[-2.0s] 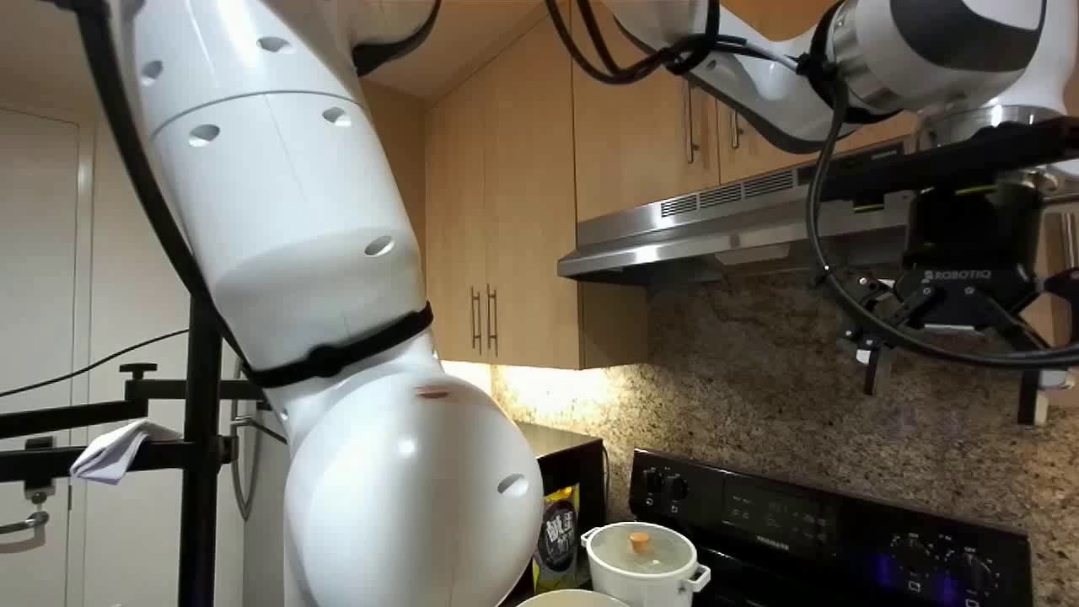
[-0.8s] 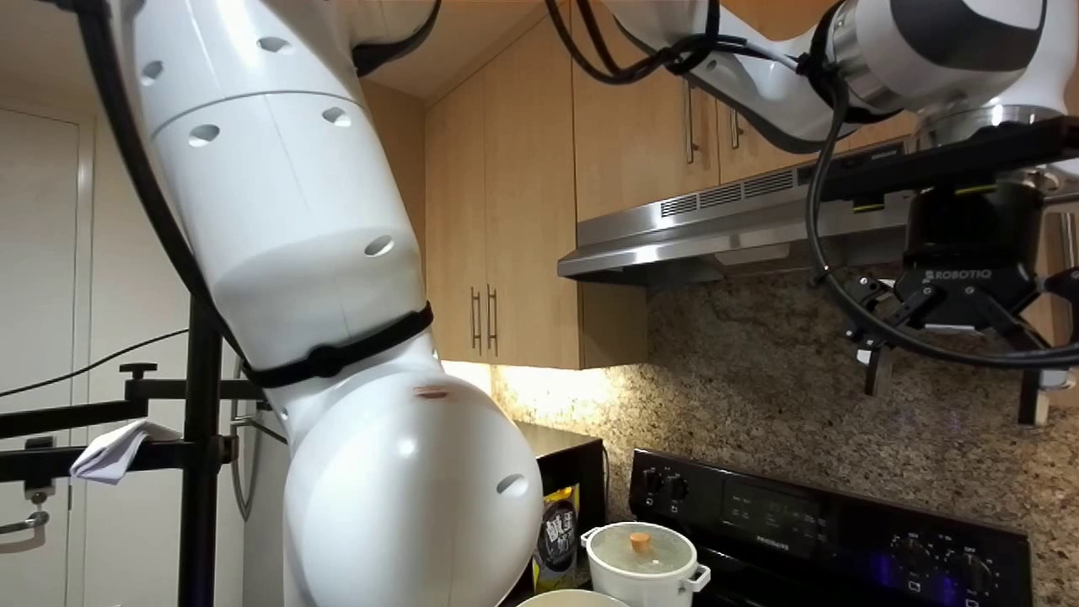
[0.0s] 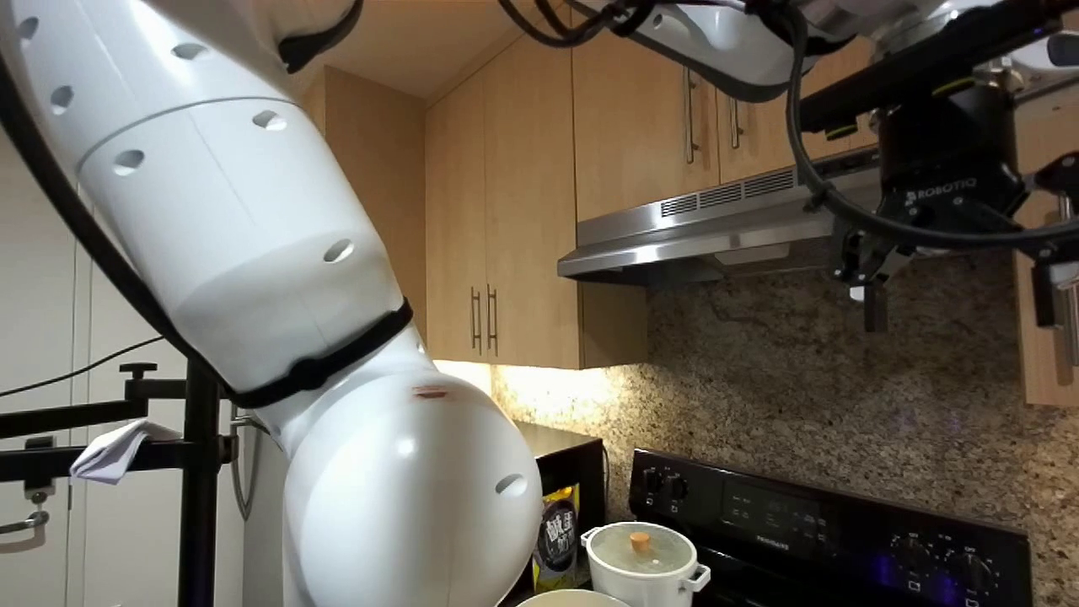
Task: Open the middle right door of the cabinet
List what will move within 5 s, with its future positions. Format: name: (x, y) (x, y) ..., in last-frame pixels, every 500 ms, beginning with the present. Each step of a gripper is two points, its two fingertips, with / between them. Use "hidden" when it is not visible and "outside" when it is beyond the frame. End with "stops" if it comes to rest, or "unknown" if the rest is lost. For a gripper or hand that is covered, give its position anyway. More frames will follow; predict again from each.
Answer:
gripper: (1048, 328)/(887, 335) (1005, 183)/(863, 226) (850, 105)/(771, 153) (785, 108)/(727, 151) (748, 113)/(699, 148) (715, 76)/(681, 106) (707, 69)/(676, 98) (713, 65)/(682, 95) (728, 68)/(695, 98) (754, 67)/(721, 99) (770, 68)/(737, 97)

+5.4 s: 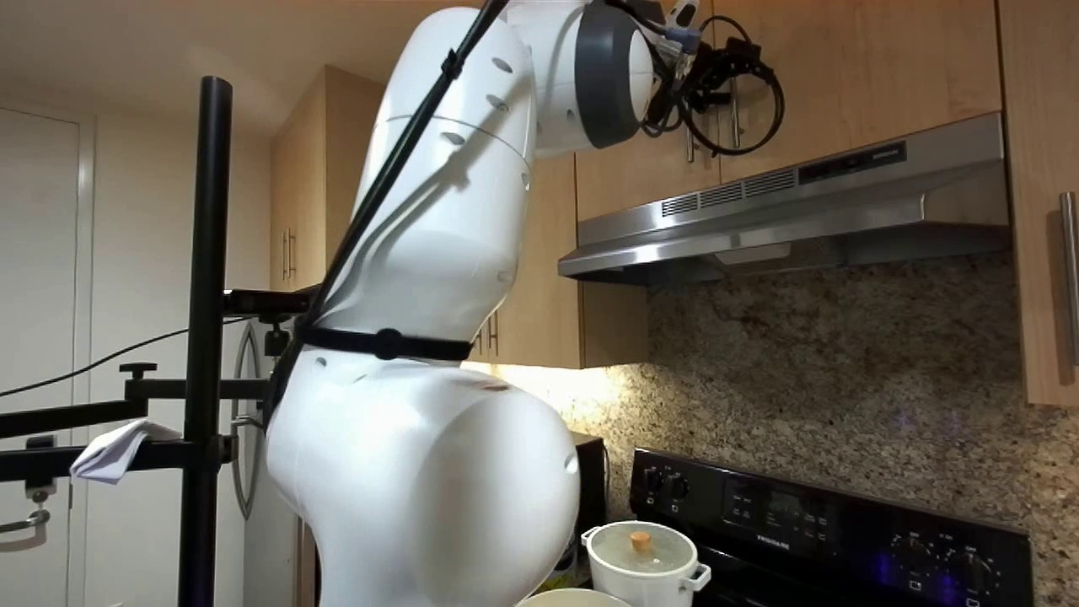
wooden cabinet door with metal handle: (848, 67) (848, 67) (848, 67) (846, 65) (843, 64) (841, 62) (842, 60) (845, 57) (853, 53) (863, 50) (884, 45)
gripper: (772, 75)/(740, 103) (786, 56)/(756, 81) (782, 58)/(752, 80) (771, 41)/(743, 68) (758, 14)/(727, 47) (766, 1)/(724, 35) outside/(726, 19) outside outside outside outside

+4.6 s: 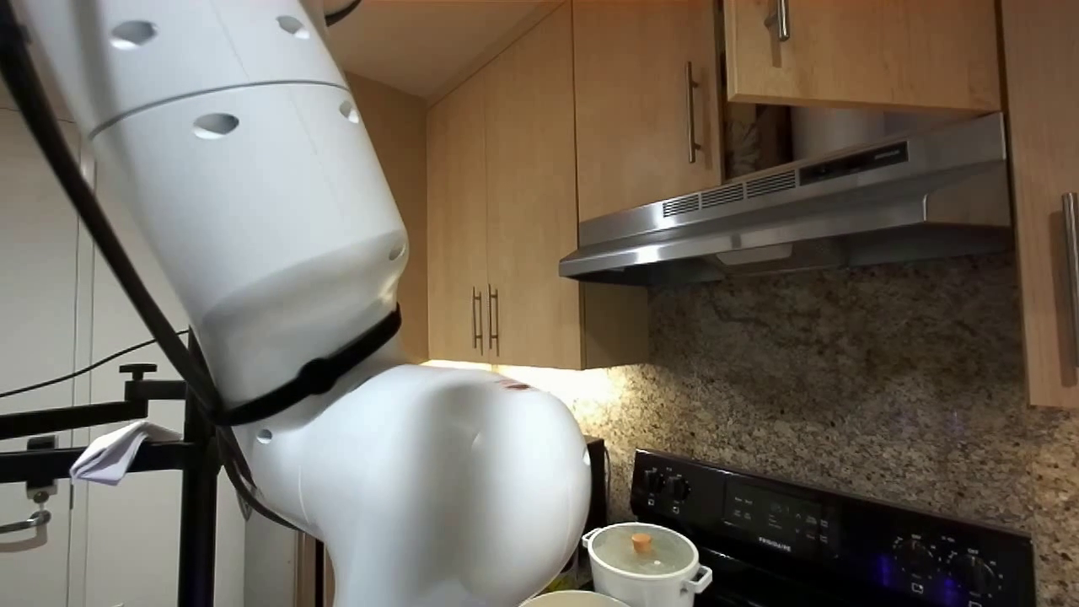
wooden cabinet door with metal handle: (865, 49) (889, 43) (917, 37) (924, 36) (932, 35) (939, 34) (945, 34) stops

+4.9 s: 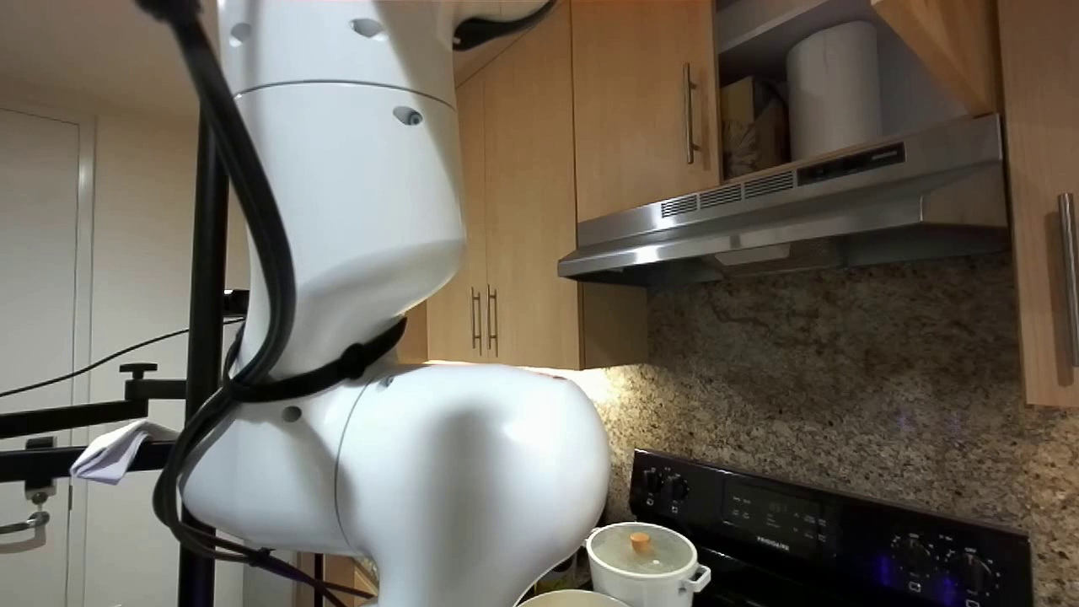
gripper: outside outside outside outside outside outside outside/(596, 1) (684, 104)/(622, 129) (713, 225)/(647, 240) (713, 245)/(646, 259) unknown

